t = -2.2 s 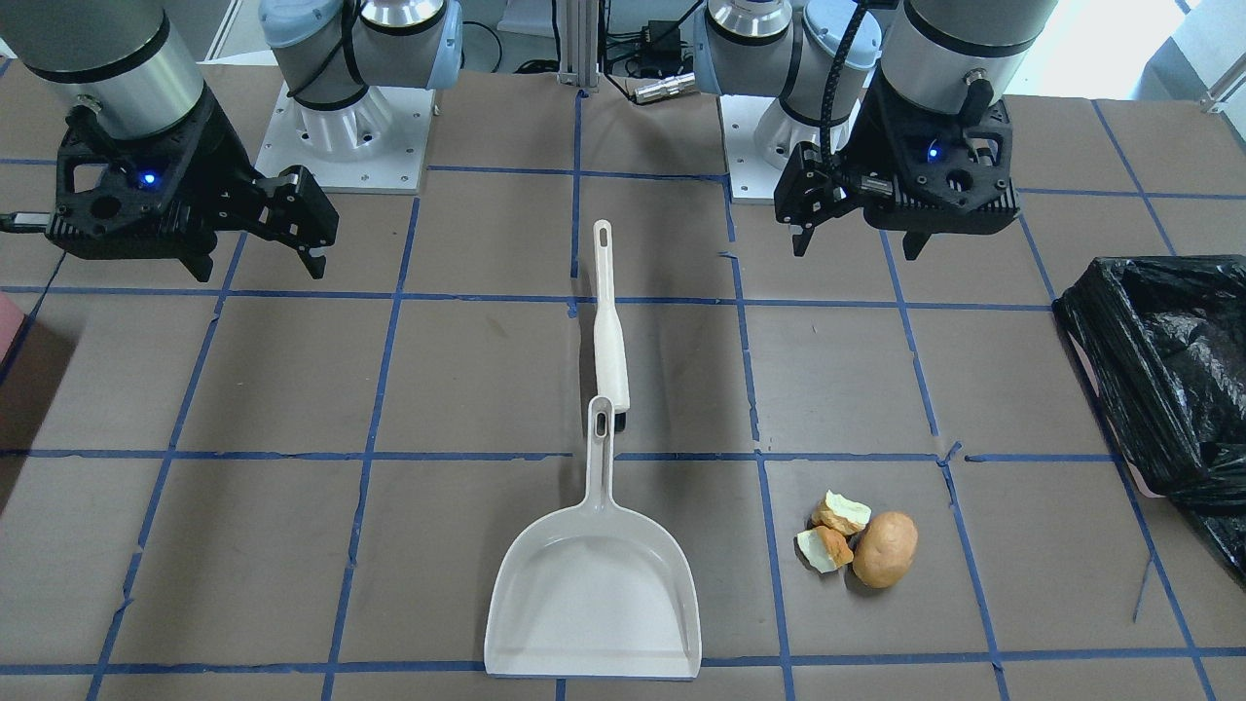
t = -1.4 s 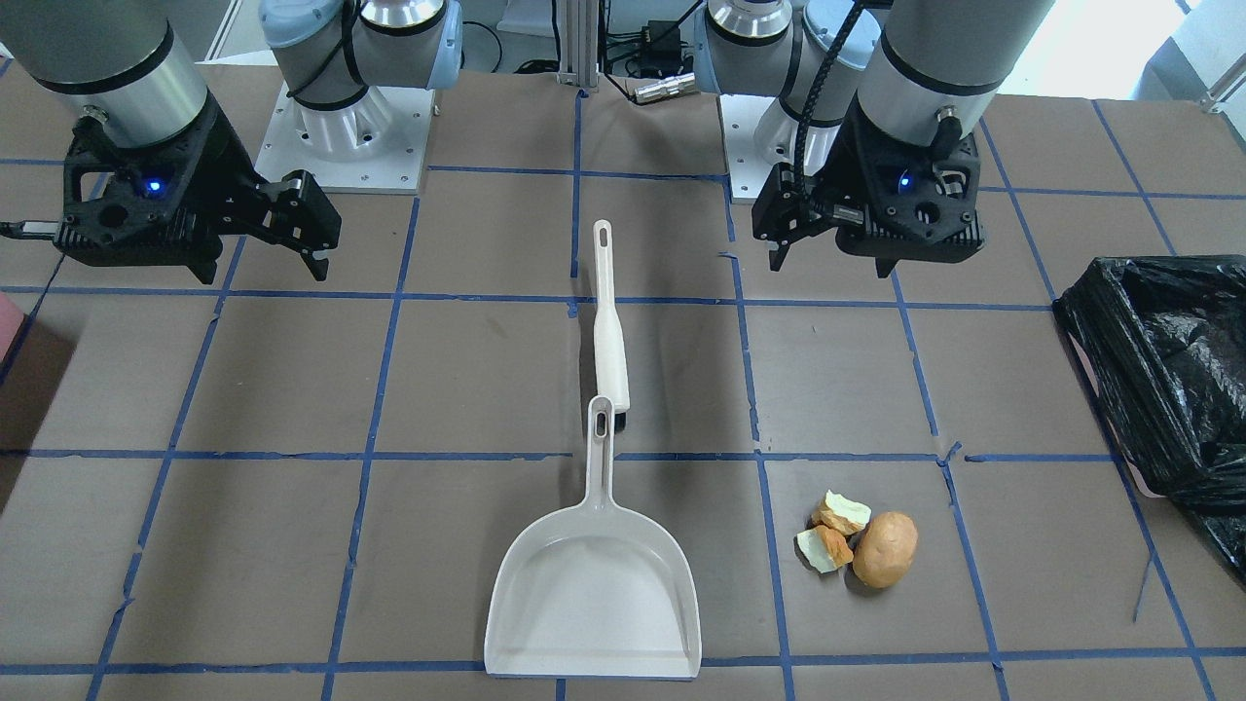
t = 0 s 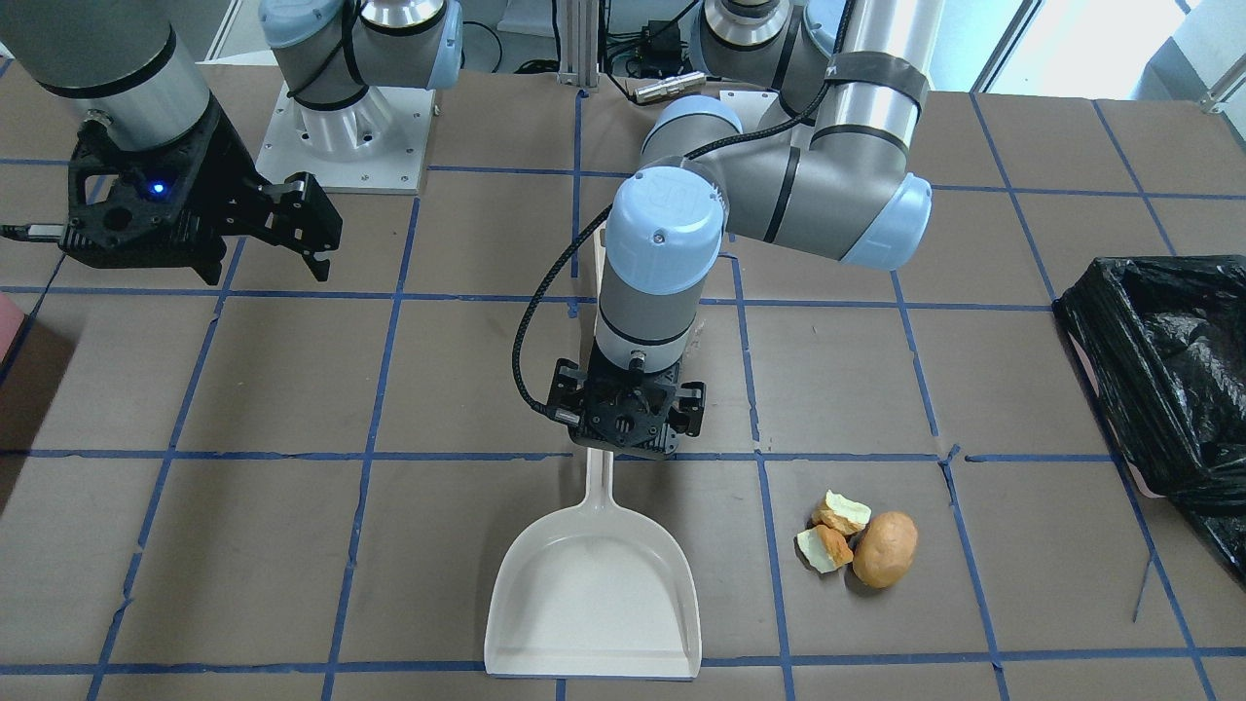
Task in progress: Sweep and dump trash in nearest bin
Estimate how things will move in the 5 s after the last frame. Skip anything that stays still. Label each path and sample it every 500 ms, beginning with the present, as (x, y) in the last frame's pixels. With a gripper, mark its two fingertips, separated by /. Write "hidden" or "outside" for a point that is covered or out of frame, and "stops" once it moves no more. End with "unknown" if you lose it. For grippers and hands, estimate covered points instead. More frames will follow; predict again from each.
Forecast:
white dustpan: (594, 576) (594, 576) (594, 576) (593, 577) (591, 577) (589, 578) (652, 567) (773, 546) (865, 528) (958, 510) (1010, 498)
robot's left gripper: (657, 442)/(577, 428) (641, 449)/(567, 437) (631, 443)/(566, 432) (626, 443)/(570, 433) (620, 441)/(577, 434) (609, 440)/(583, 436) (667, 423)/(639, 419) (824, 394)/(795, 386) (995, 395)/(967, 380) (1103, 403)/(1080, 382) (1144, 429)/(1123, 406)
robot's right gripper: (320, 274)/(220, 276) (322, 274)/(220, 276) (322, 274)/(220, 276) (321, 273)/(220, 275) (322, 273)/(220, 275) (322, 273)/(220, 275) (325, 271)/(224, 274) (381, 267)/(286, 270) (510, 248)/(428, 252) (597, 223)/(527, 227) (638, 254)/(572, 256)

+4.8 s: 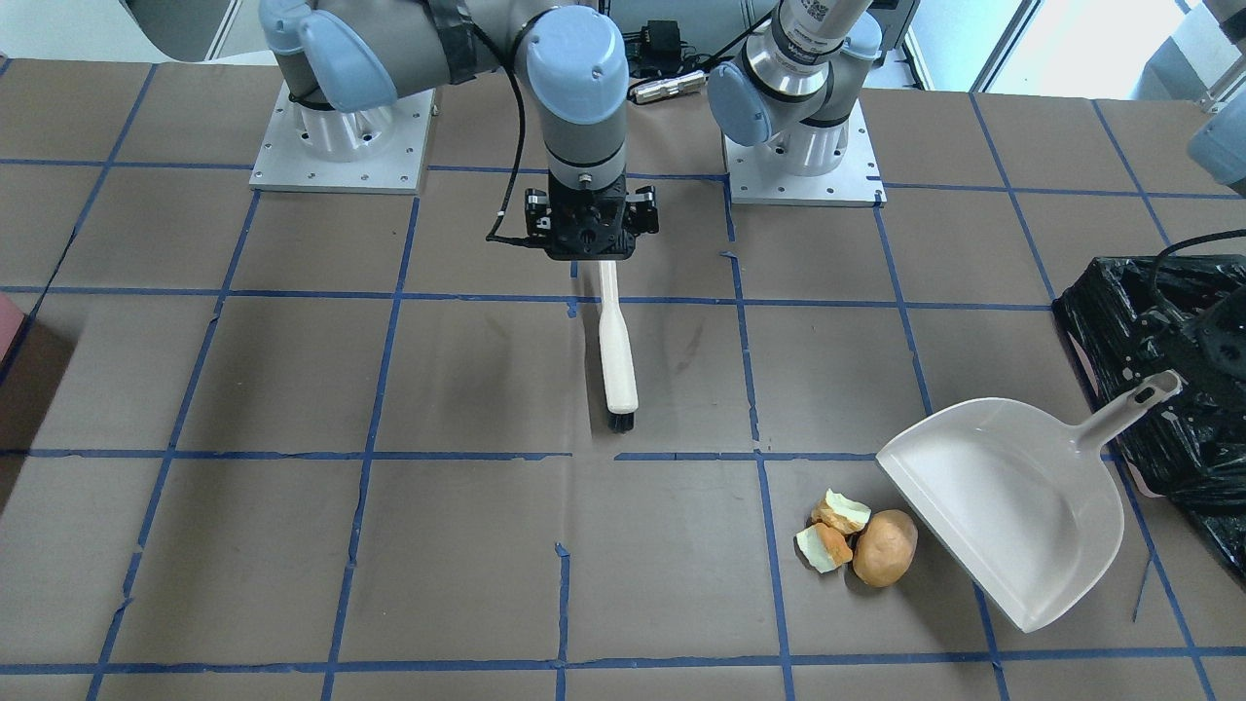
white dustpan: (1014, 498) (1003, 498) (996, 499) (991, 501) (985, 503) (975, 504) stops
white hand brush: (615, 339) (615, 339) (619, 339) (624, 339) (628, 345) (619, 387) (649, 435) (714, 488) (774, 515) (832, 524) (879, 528)
brown potato: (884, 549) (884, 549) (884, 549) (884, 549) (884, 549) (884, 549) (884, 549) (884, 549) (899, 551) (925, 554) (950, 555)
bread piece: (841, 514) (841, 514) (841, 514) (841, 514) (841, 514) (841, 514) (841, 514) (841, 514) (850, 508) (866, 498) (880, 489)
bread piece: (823, 549) (823, 549) (823, 549) (823, 549) (823, 549) (823, 549) (823, 549) (823, 549) (842, 546) (874, 542) (903, 535)
robot's left gripper: (1134, 418)/(1113, 396) (1137, 441)/(1119, 418) (1134, 449)/(1119, 426) (1128, 460)/(1113, 437) (1119, 464)/(1106, 440) (1111, 480)/(1099, 456) stops
robot's right gripper: (625, 244)/(559, 245) (638, 260)/(576, 263) (631, 256)/(582, 260) (627, 254)/(584, 258) (616, 263)/(599, 265) (619, 293)/(599, 293) (668, 350)/(649, 345) (736, 395)/(717, 388) (773, 435)/(754, 431) (798, 453)/(778, 452) (839, 435)/(821, 441)

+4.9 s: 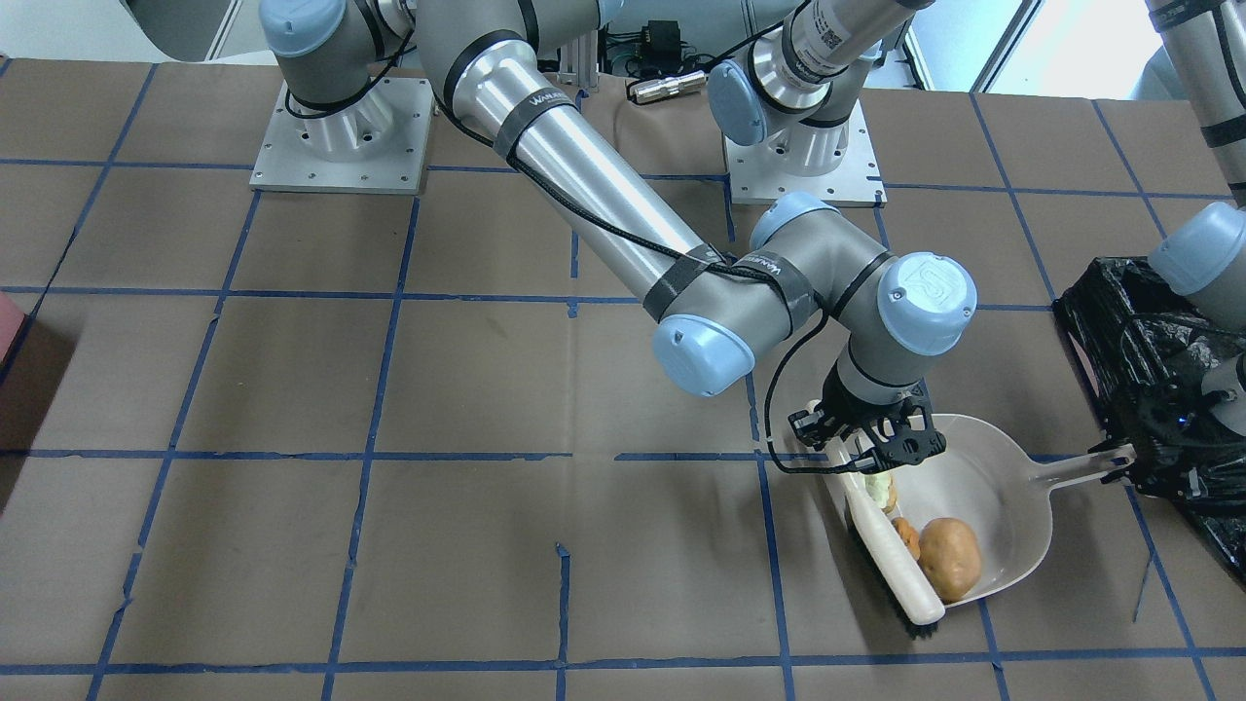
white dustpan: (968, 504) (963, 502) (959, 500) (954, 499) (954, 498) (954, 498) (946, 501) (939, 498) (966, 474) (1057, 408) (1148, 342)
white hand brush: (882, 532) (860, 501) (838, 470) (816, 439) (844, 457) (874, 476) (898, 482) (827, 476) (734, 457) (677, 418) (621, 379)
brown potato: (948, 557) (962, 543) (975, 528) (989, 514) (989, 514) (989, 514) (981, 514) (976, 509) (975, 504) hidden hidden
bread piece: (880, 489) (877, 487) (875, 486) (872, 485) (892, 490) (913, 495) (929, 502) (930, 502) (959, 481) (1060, 421) (1162, 361)
bread piece: (901, 537) (911, 515) (921, 492) (930, 470) (932, 469) (933, 469) (934, 469) (930, 464) (955, 441) (1049, 381) (1143, 322)
robot's left gripper: (1103, 480)/(1092, 456) (1099, 476)/(1087, 452) (1088, 474)/(1077, 450) (1087, 473)/(1076, 450) (1087, 473)/(1076, 449) (1087, 473)/(1076, 449) (1077, 474)/(1066, 450) (1060, 471)/(1048, 447) (1068, 448)/(1055, 425) (1111, 395)/(1095, 373) (1225, 304)/(1204, 286)
robot's right gripper: (832, 439)/(814, 445) (887, 392)/(869, 399) (897, 363)/(878, 370) (828, 333)/(808, 331) (824, 340)/(805, 336) (862, 373)/(842, 374) (879, 379)/(860, 383) (833, 380)/(812, 382) (716, 329)/(693, 328) (613, 279)/(594, 276) (591, 254)/(572, 253)

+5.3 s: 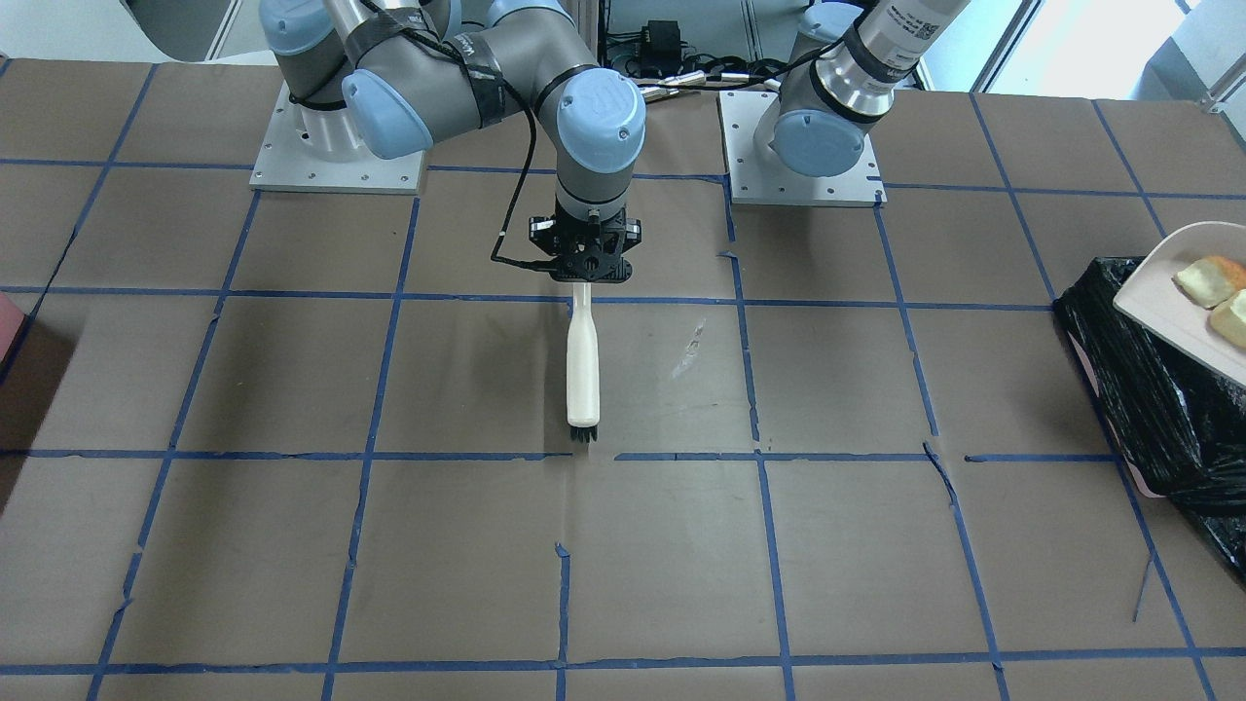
white dustpan: (1211, 296) (1230, 291) (1241, 290) (1238, 296) (1243, 279) (1201, 348) (1128, 427) (974, 502) (833, 542) (694, 577) (618, 584)
brown potato: hidden hidden hidden (1209, 415) (1228, 375) hidden hidden hidden hidden (1180, 321) (1180, 321)
robot's left gripper: outside outside outside outside outside outside outside (1094, 368)/(1064, 349) (910, 418)/(881, 404) (749, 448)/(721, 440) (645, 441)/(619, 434)
robot's right gripper: (589, 262)/(570, 262) (585, 264)/(566, 264) (591, 265)/(557, 265) (595, 268)/(543, 270) (545, 268)/(482, 274) (400, 218)/(314, 230) (346, 210)/(244, 220) (330, 220)/(223, 230) stops

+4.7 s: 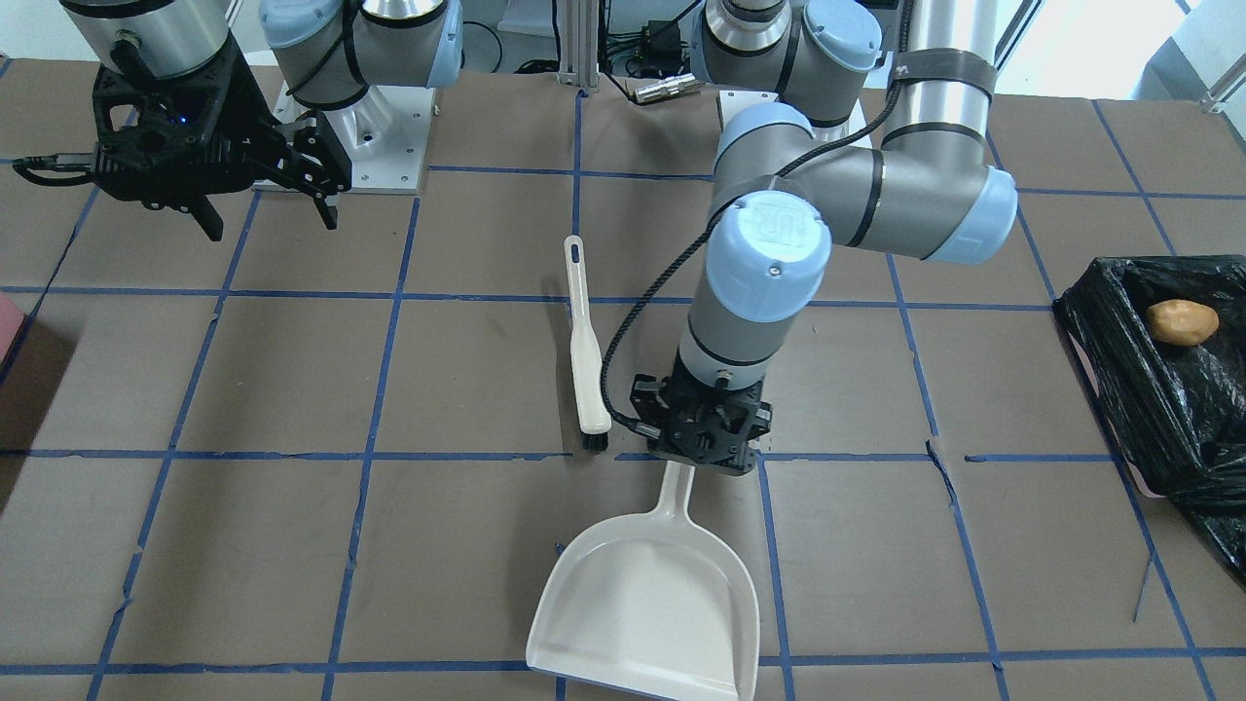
white dustpan: (648, 588) (604, 582) (560, 576) stops
robot's left gripper: (703, 447)/(675, 441) (631, 447)/(605, 440) (605, 439)/(579, 432) (621, 427)/(570, 417) (713, 400)/(630, 386) (812, 310)/(720, 298) (911, 248)/(819, 247) (901, 249)/(808, 247) (883, 245)/(789, 240) stops

